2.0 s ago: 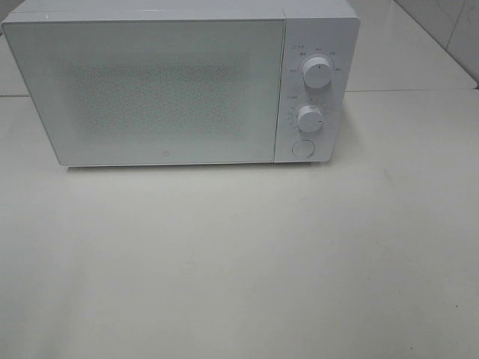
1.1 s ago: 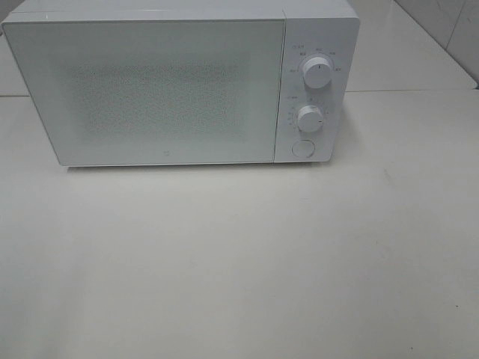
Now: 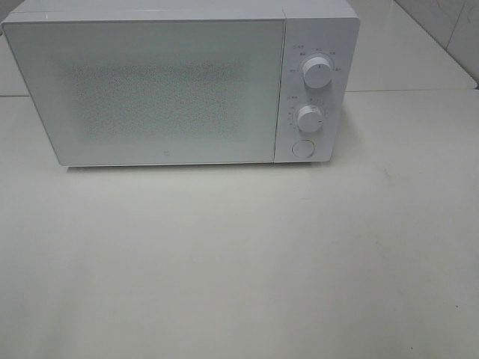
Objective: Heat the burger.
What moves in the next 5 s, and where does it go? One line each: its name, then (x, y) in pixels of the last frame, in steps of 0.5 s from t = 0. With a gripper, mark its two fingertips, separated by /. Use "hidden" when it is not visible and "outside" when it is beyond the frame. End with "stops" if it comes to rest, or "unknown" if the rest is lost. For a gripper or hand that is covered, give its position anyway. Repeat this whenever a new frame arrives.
black robot gripper: outside outside (455, 105)/(464, 107) (448, 111)/(458, 114) (423, 135)/(433, 138) (388, 155)/(399, 158) (369, 155)/(380, 153) (358, 148)/(370, 138) (367, 173)/(367, 153) (353, 179)/(354, 166) (332, 180)/(332, 173)

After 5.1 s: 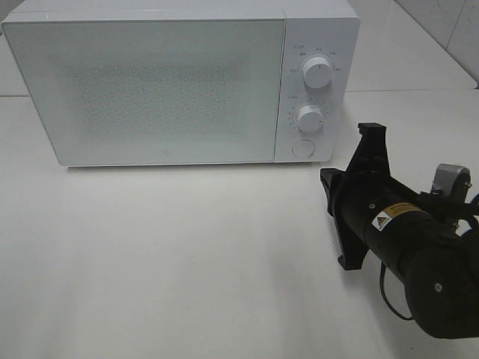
white microwave door: (153, 93) (153, 93) (153, 93) (153, 93) (153, 93) (153, 93) (153, 93) (153, 93) (153, 95) (129, 136) (77, 176)
black robot gripper: (323, 178)/(323, 171) (315, 166)/(315, 159) (302, 159)/(303, 153) (302, 154)/(302, 148) (301, 150)/(302, 144) (301, 149)/(302, 143) (301, 148)/(302, 142) (300, 147)/(301, 141) stops

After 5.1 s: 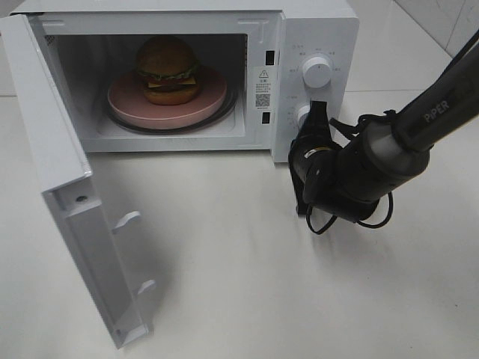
white microwave door: (66, 183) (45, 193) stops
black robot gripper: (297, 149)/(298, 143) (281, 159)/(281, 152) (287, 168)/(281, 146) (294, 178)/(281, 140) (307, 232)/(289, 202) (318, 277)/(303, 251) (352, 258)/(341, 236) (379, 223)/(359, 182) (379, 202)/(354, 144) (343, 204)/(322, 110) (283, 198)/(263, 97)

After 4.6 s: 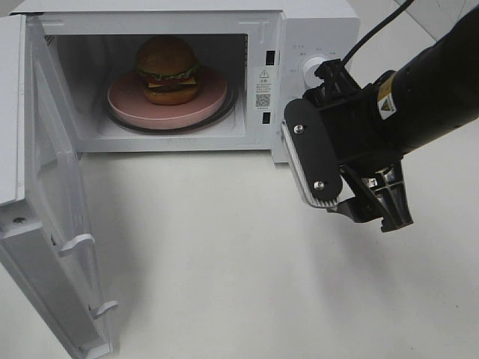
pink plate: (168, 96) (168, 96) (168, 96) (168, 96) (168, 96) (168, 96) (168, 96) (169, 101) (177, 103) (177, 113) (177, 122)
burger: (168, 70) (168, 70) (168, 70) (168, 70) (168, 70) (168, 70) (168, 70) (171, 72) (179, 74) (179, 83) (178, 92)
black robot gripper: (331, 209)/(313, 101) (271, 195)/(250, 96) (232, 173)/(217, 86) (205, 155)/(195, 84) (187, 147)/(179, 86) (179, 152)/(173, 94) (176, 156)/(171, 99) (171, 131)/(170, 121) (178, 132)/(177, 123) (184, 141)/(183, 133) (190, 151)/(189, 142)

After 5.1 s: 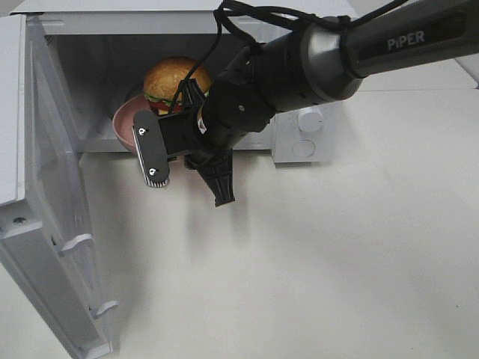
pink plate: (177, 124) (183, 130) (212, 136) (253, 138) (296, 150) (359, 152) (447, 147) hidden hidden hidden hidden
burger: (178, 93) (182, 96) (208, 99) (249, 96) (291, 106) (353, 107) (445, 104) hidden hidden hidden hidden
black robot gripper: (192, 153)/(190, 144) (208, 164)/(207, 154) (246, 172)/(244, 161) (297, 177)/(295, 166) (355, 196)/(352, 184) (424, 198)/(421, 186) outside outside outside outside outside

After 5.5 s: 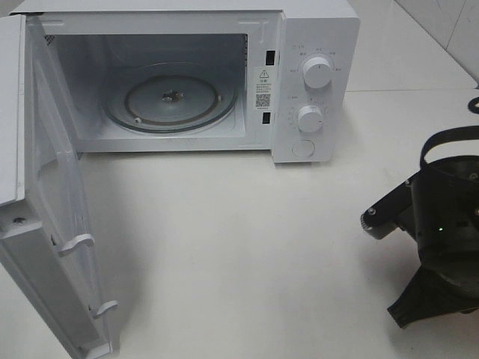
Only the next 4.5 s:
black robot gripper: (473, 263)/(476, 253) (461, 266)/(467, 256) (442, 266)/(454, 254) (424, 267)/(456, 244) (422, 267)/(460, 239) (430, 269)/(466, 241) outside outside outside outside

